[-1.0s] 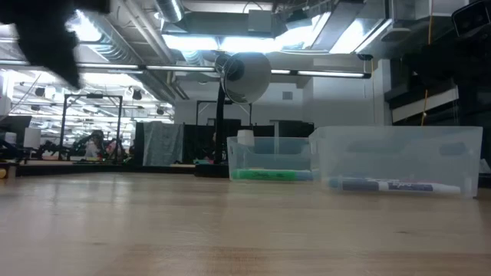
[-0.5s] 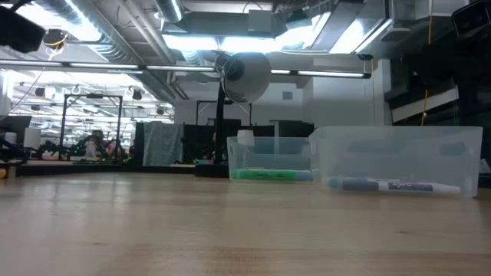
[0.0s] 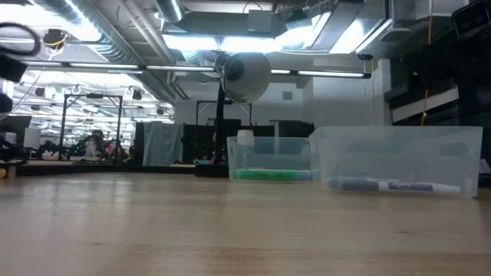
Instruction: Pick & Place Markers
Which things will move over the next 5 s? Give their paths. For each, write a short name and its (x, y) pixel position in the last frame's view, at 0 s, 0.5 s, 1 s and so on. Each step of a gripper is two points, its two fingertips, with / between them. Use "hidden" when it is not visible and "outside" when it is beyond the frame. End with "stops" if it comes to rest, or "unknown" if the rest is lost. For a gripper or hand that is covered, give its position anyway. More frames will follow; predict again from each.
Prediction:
yellow highlighter marker: (2, 173) (2, 173) (2, 173) (5, 174) (15, 174) (28, 174) (54, 172) (106, 159) (174, 120) (232, 72) (247, 60)
robot's left gripper: outside outside outside outside outside outside/(2, 176) (24, 176)/(29, 178) (82, 169)/(86, 168) (165, 134)/(168, 131) (224, 83)/(226, 77) (239, 78)/(241, 74)

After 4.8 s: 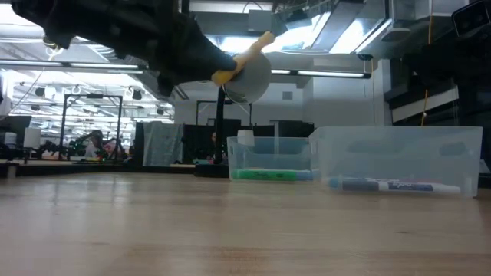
yellow highlighter marker: (243, 58) (253, 64) (256, 54) (263, 45) (265, 53) (276, 94) (286, 111) (282, 156) (282, 165) stops
robot's left gripper: (234, 75)/(236, 71) (244, 80)/(246, 77) (248, 69)/(250, 65) (249, 67)/(251, 63) (256, 67)/(259, 65) (263, 105)/(266, 105) (273, 117)/(276, 120) (258, 126)/(264, 130) (258, 121)/(266, 126) (264, 95)/(270, 102) (224, 84)/(229, 88)

